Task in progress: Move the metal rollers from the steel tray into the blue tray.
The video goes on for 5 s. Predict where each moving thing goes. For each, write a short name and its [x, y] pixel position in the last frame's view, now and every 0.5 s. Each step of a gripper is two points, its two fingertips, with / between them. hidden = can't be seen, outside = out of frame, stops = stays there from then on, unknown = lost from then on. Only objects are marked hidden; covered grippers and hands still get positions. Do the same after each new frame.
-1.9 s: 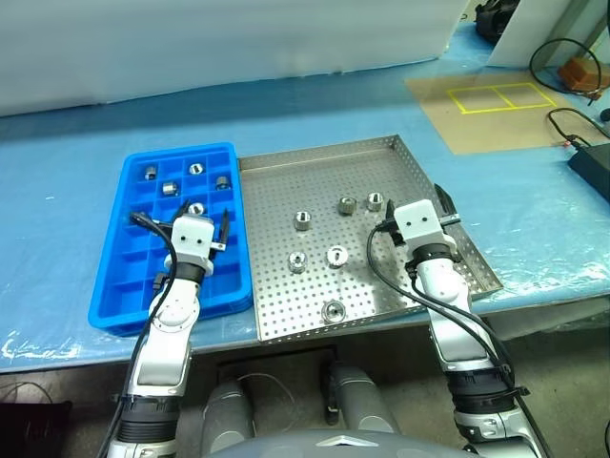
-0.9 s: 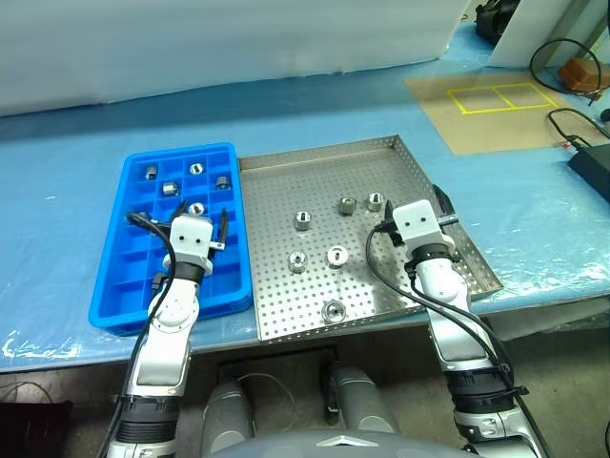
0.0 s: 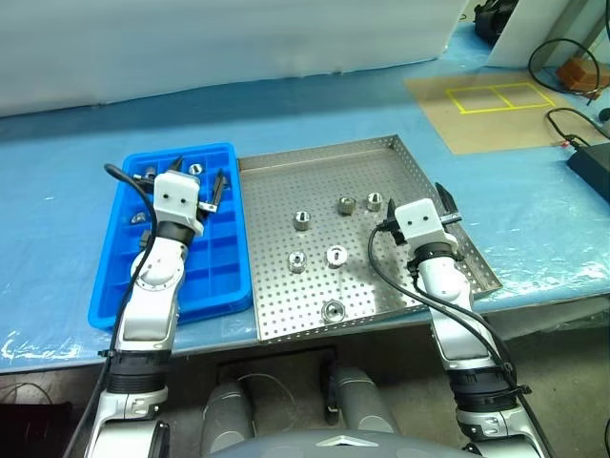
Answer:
metal roller: [302, 220] [301, 220] [300, 220] [298, 220] [295, 220] [282, 218] [234, 213] [165, 241] [122, 241] [138, 238] [157, 240]
metal roller: [297, 261] [296, 260] [296, 260] [294, 260] [291, 262] [286, 263] [288, 263] [313, 261] [323, 260] stops
metal roller: [336, 257] [335, 256] [334, 255] [332, 255] [330, 255] [325, 255] [327, 256] [353, 260] [361, 262] stops
metal roller: [334, 312] [332, 310] [331, 310] [330, 310] [328, 309] [324, 310] [326, 312] [348, 316] [354, 317] stops
metal roller: [347, 205] [345, 205] [344, 205] [342, 205] [338, 205] [332, 204] [327, 204] hidden hidden hidden hidden
metal roller: [375, 201] [373, 201] [371, 201] [370, 200] [366, 200] [361, 199] hidden hidden [410, 211] [409, 210] hidden
left gripper: [181, 156]/[221, 169] [228, 128]/[259, 143] [280, 186]/[291, 209] [303, 212]/[310, 230] [303, 213]/[312, 227] [293, 209]/[301, 225] [248, 201]/[259, 219] [178, 225]/[193, 244] [128, 226]/[151, 237] [145, 212]/[169, 226] [180, 157]/[211, 184]
right gripper: [391, 198]/[436, 182] [369, 174]/[413, 156] [352, 179]/[391, 161] [351, 183]/[389, 166] [350, 186]/[388, 170] [338, 184]/[375, 167] [289, 182]/[319, 154] [212, 204]/[222, 161] [205, 219]/[212, 173] [223, 212]/[232, 169] [254, 198]/[266, 157]

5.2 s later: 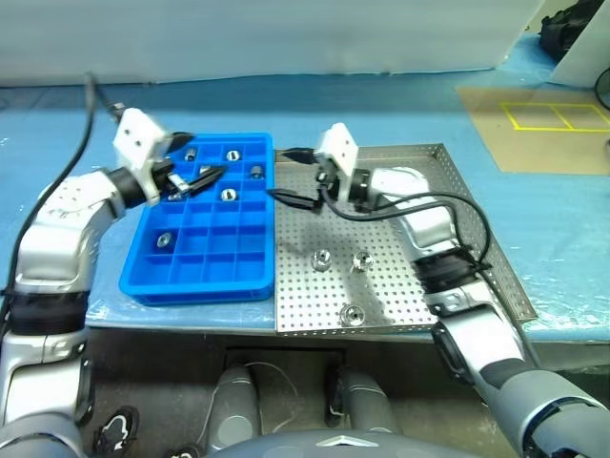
metal roller: [165, 240] hidden [119, 271] [108, 281] [105, 284] hidden [152, 248] [151, 249] [152, 248] hidden [94, 291]
metal roller: [321, 260] [295, 260] [287, 260] [279, 260] [262, 228] [225, 193] [193, 211] [185, 217] [189, 219] hidden [132, 252]
metal roller: [362, 260] [334, 255] [326, 253] [317, 253] [316, 254] [324, 254] [342, 256] [348, 256] [347, 256] [333, 255] [309, 254]
metal roller: [353, 316] [329, 309] [324, 308] [318, 309] [316, 310] [323, 310] [339, 311] [344, 310] [342, 311] [330, 310] [313, 309]
metal roller: hidden [345, 203] [335, 202] [324, 202] [322, 202] [332, 203] [357, 206] [365, 207] hidden [356, 205] hidden
metal roller: hidden [373, 199] [362, 198] [351, 196] [349, 196] [360, 198] [385, 203] [393, 204] [395, 204] hidden [341, 193]
left gripper: [193, 135]/[228, 168] [305, 221]/[308, 256] [298, 238]/[294, 273] [295, 249]/[291, 279] [278, 224]/[279, 243] [241, 187]/[247, 204] [203, 203]/[213, 216] [192, 202]/[206, 216] [236, 189]/[251, 211] [310, 207]/[316, 232] [337, 230]/[339, 254]
right gripper: [266, 192]/[280, 153] [319, 196]/[347, 165] [337, 247]/[359, 213] [339, 254]/[360, 220] [328, 243]/[349, 209] [309, 236]/[325, 201] [290, 238]/[303, 200] [286, 238]/[299, 201] [303, 232]/[319, 197] [337, 232]/[359, 199] [360, 239]/[388, 209]

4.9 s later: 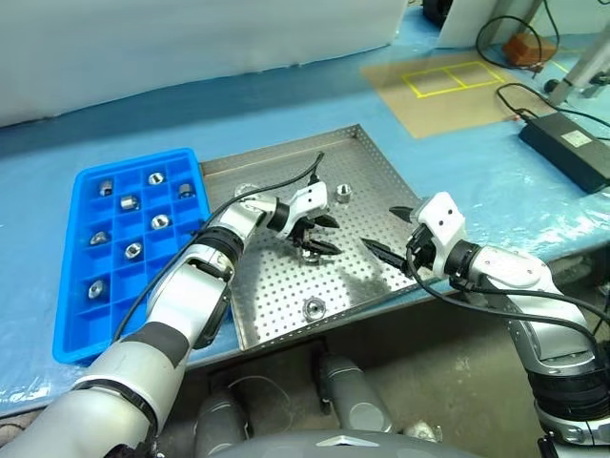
metal roller: [96, 289] [87, 300] [91, 298] [90, 299] hidden [116, 274] [137, 259] [153, 246] [156, 243] [141, 252] [142, 253]
metal roller: [133, 251] [124, 258] [128, 256] [127, 257] [134, 251] [153, 238] [175, 227] [192, 219] [194, 217] [178, 223] [179, 224]
metal roller: [311, 254] [303, 254] [304, 252] [305, 243] [246, 195] [195, 205] [179, 246] [166, 277] [179, 278] hidden hidden
metal roller: [314, 308] [309, 310] [310, 309] [308, 307] [313, 309] [325, 311] [337, 312] [346, 313] [348, 314] [335, 308] [335, 306]
metal roller: hidden [309, 200] [309, 200] [308, 200] [316, 201] hidden hidden hidden hidden [354, 204] [356, 205]
metal roller: [343, 193] [335, 192] [335, 194] [334, 194] hidden hidden hidden hidden hidden [382, 201] [384, 203]
left gripper: [340, 227]/[343, 252] [326, 239]/[324, 264] [322, 246]/[319, 272] [319, 239]/[320, 259] [261, 189]/[267, 206] [210, 196]/[222, 211] [193, 236]/[206, 249] [180, 264]/[193, 277] [187, 256]/[210, 278] [266, 268]/[276, 302] [267, 272]/[277, 307]
right gripper: [360, 239]/[388, 209] [358, 239]/[386, 210] [356, 239]/[382, 211] [352, 235]/[378, 205] [297, 223]/[316, 188] [264, 230]/[275, 190] [252, 236]/[259, 193] [246, 239]/[249, 196] [269, 231]/[273, 188] [364, 316]/[345, 270] [345, 318]/[329, 273]

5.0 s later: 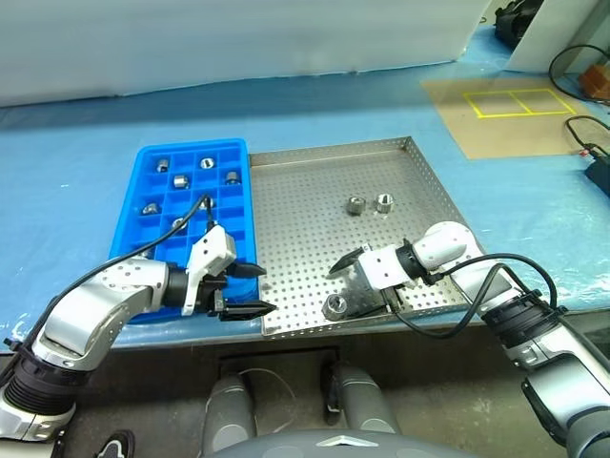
metal roller: [142, 253] [143, 254] [142, 254] [144, 252] [152, 247] [155, 244] [149, 247] [143, 251] stops
metal roller: [179, 224] [180, 224] [179, 224] [181, 223] [190, 219] [194, 217] hidden hidden hidden hidden hidden
metal roller: [335, 306] [328, 308] [323, 306] [295, 285] [240, 246] [204, 224] hidden hidden [205, 247] hidden hidden
metal roller: [356, 205] [357, 207] [356, 208] [358, 208] [367, 209] [371, 210] [365, 209] [357, 207] stops
metal roller: [384, 203] [386, 205] [384, 205] [387, 205] [396, 208] [400, 210] [394, 208] hidden hidden hidden hidden
left gripper: [267, 272]/[277, 307] [261, 274]/[271, 309] [257, 274]/[267, 309] [233, 268]/[247, 300] [176, 252]/[196, 278] [151, 243]/[176, 265] [194, 244]/[214, 267] [232, 245]/[248, 270] [234, 249]/[249, 275] stops
right gripper: [345, 318]/[329, 273] [333, 322]/[318, 286] [324, 320]/[314, 295] [293, 300]/[288, 275] [237, 260]/[237, 236] [214, 231]/[218, 208] [277, 199]/[287, 175] [330, 180]/[346, 157] [343, 204]/[361, 185] [335, 212]/[354, 195] [339, 212]/[354, 197]

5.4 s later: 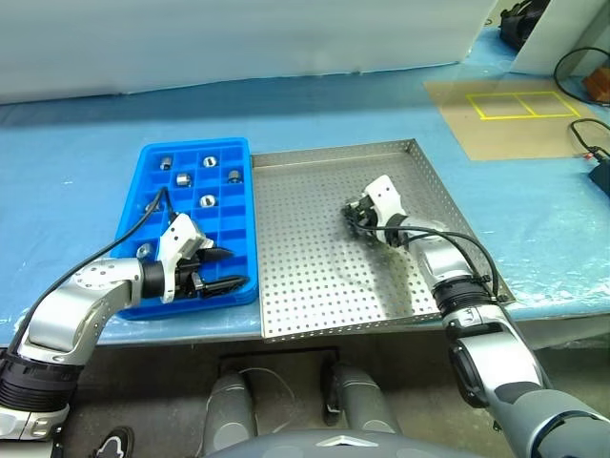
metal roller: [144, 251] [144, 250] [155, 244] [157, 243] [159, 243] hidden hidden hidden hidden hidden [158, 242]
metal roller: hidden [182, 221] [193, 217] [194, 216] [196, 216] hidden [173, 225] [174, 224] [174, 224] [184, 220] [194, 216]
metal roller: hidden [173, 281] [182, 275] [183, 275] [185, 274] [171, 281] [165, 284] [167, 283] [167, 283] [175, 279] [182, 275]
metal roller: hidden [207, 246] [217, 242] [217, 242] [219, 242] hidden hidden hidden hidden hidden [219, 241]
metal roller: [354, 208] [262, 214] [228, 208] [231, 195] [246, 214] [235, 223] [228, 224] [229, 224] [229, 224] [238, 222] [247, 220]
metal roller: hidden hidden [410, 212] [406, 211] [410, 211] [395, 206] [385, 203] [386, 203] [379, 202] [318, 224] [256, 245]
left gripper: [234, 254]/[251, 279] [180, 240]/[198, 264] [158, 246]/[182, 269] [166, 244]/[190, 268] [189, 242]/[209, 266] [236, 236]/[255, 261] [255, 236]/[271, 260] [254, 239]/[269, 265] [250, 242]/[265, 267] [216, 254]/[234, 281] [183, 266]/[203, 295]
right gripper: [342, 212]/[355, 199] [250, 226]/[258, 206] [217, 220]/[225, 200] [220, 205]/[230, 188] [235, 176]/[248, 152] [341, 151]/[364, 133] [376, 182]/[398, 167] [367, 205]/[385, 193] [364, 205]/[379, 195] [306, 232]/[315, 215] [248, 259]/[251, 235]

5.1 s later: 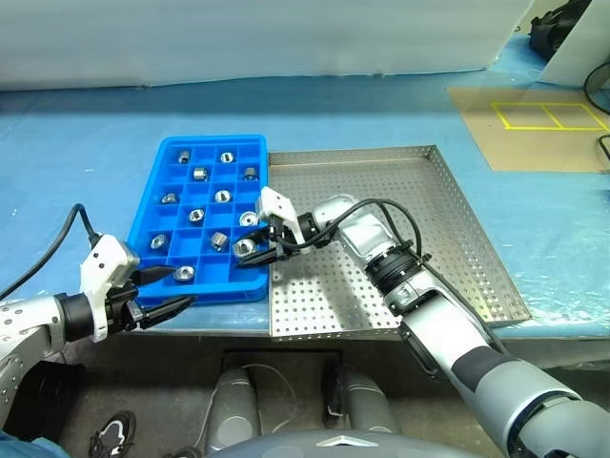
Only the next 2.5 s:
metal roller: [244, 249] [245, 262] [246, 271] stops
left gripper: [176, 268]/[196, 298] [194, 242]/[214, 269] [214, 210]/[235, 234] [224, 206]/[245, 229] [228, 204]/[248, 226] [230, 212]/[251, 231]
right gripper: [236, 264]/[238, 239] [257, 234]/[261, 209] [281, 192]/[295, 166] [289, 203]/[303, 179] [285, 207]/[300, 184] [284, 212]/[299, 190]

